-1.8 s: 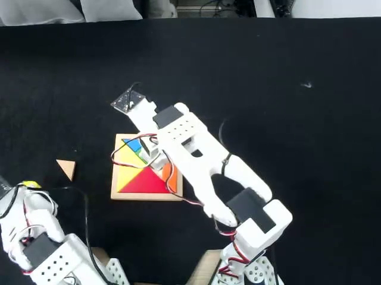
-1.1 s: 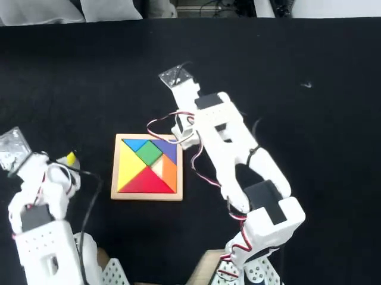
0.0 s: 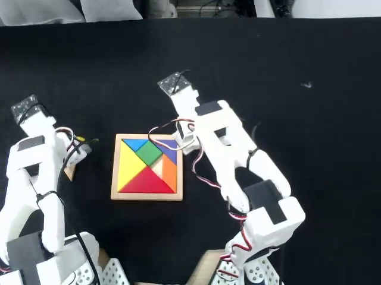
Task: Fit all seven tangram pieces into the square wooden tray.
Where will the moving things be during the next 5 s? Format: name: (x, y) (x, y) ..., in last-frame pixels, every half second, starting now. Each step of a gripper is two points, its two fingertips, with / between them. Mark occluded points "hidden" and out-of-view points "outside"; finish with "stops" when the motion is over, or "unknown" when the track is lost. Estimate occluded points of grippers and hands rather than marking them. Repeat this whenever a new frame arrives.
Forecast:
small tan wooden triangle: (68, 168) (68, 169) (67, 169) (70, 168) (71, 171) (72, 175) (72, 175) (73, 174) stops
left gripper: (58, 167)/(69, 154) (58, 170)/(66, 161) (57, 173)/(63, 168) (55, 177)/(60, 174) (57, 175)/(62, 173) (61, 174)/(70, 168) (63, 175)/(81, 162) (64, 175)/(81, 163) (66, 175)/(80, 164) stops

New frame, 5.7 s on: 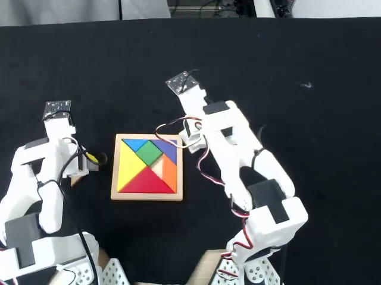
left gripper: (68, 175)/(85, 163) (69, 174)/(85, 163) (69, 172)/(85, 164) (70, 172)/(84, 165) (70, 172)/(82, 166) (69, 172)/(80, 167) (67, 172)/(78, 169) (67, 172)/(78, 169) (64, 173)/(74, 170) (100, 163)/(109, 164) (141, 163)/(143, 172)
right gripper: (200, 144)/(204, 141) (200, 144)/(204, 142) (200, 144)/(204, 142) (200, 144)/(204, 142) (200, 144)/(204, 142) (200, 144)/(204, 142) (200, 144)/(204, 142) (200, 144)/(204, 142) (200, 144)/(204, 142) (209, 140)/(213, 139) (236, 129)/(240, 128)

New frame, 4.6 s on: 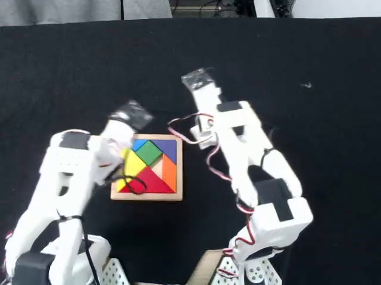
left gripper: (110, 160)/(118, 163) (149, 163)/(149, 174) (142, 162)/(148, 174) (93, 160)/(110, 160) (58, 177)/(77, 170) (52, 180)/(58, 176) (51, 180)/(55, 177) (51, 180)/(55, 177) (51, 180)/(55, 177) (51, 180)/(56, 177) (47, 181)/(52, 178)
right gripper: (211, 140)/(215, 138) (242, 126)/(246, 125) (242, 126)/(246, 125) (229, 127)/(234, 125) (192, 137)/(196, 134) (162, 157)/(166, 154) (160, 164)/(163, 162) (164, 169)/(167, 165) (168, 163)/(172, 159) (153, 167)/(157, 163) (143, 170)/(146, 167)

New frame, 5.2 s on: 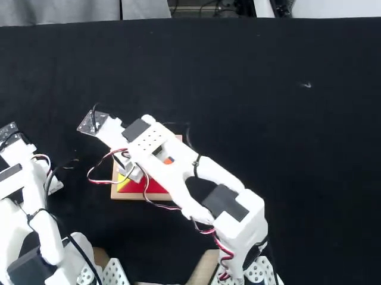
left gripper: (45, 181)/(50, 178) (45, 181)/(50, 178) (45, 181)/(50, 178) (45, 181)/(50, 178) (45, 181)/(50, 178) (45, 181)/(50, 178) (45, 181)/(50, 178) (45, 181)/(50, 178) (35, 155)/(40, 153) (22, 122)/(27, 122) (9, 90)/(15, 91)
right gripper: (139, 172)/(143, 168) (144, 168)/(147, 165) (149, 165)/(152, 161) (154, 163)/(158, 159) (160, 161)/(163, 158) (163, 162)/(166, 158) (162, 165)/(166, 162) (161, 166)/(165, 163) (191, 152)/(195, 150) (228, 135)/(234, 134) (266, 118)/(273, 118)

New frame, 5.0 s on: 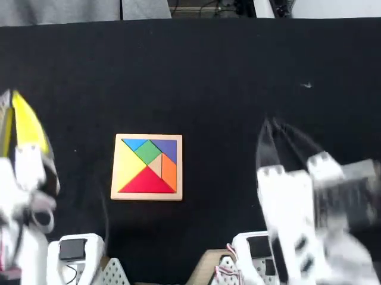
left gripper: (9, 90)/(15, 91) (35, 127)/(40, 128) (61, 120)/(65, 121) (70, 132)/(75, 133) (74, 157)/(78, 158) (77, 183)/(81, 183) (77, 188)/(82, 188) stops
right gripper: (266, 118)/(273, 118) (260, 153)/(265, 153) (240, 131)/(245, 130) (237, 131)/(242, 131) (243, 155)/(248, 155) (249, 179)/(254, 179) (251, 184)/(255, 183) stops

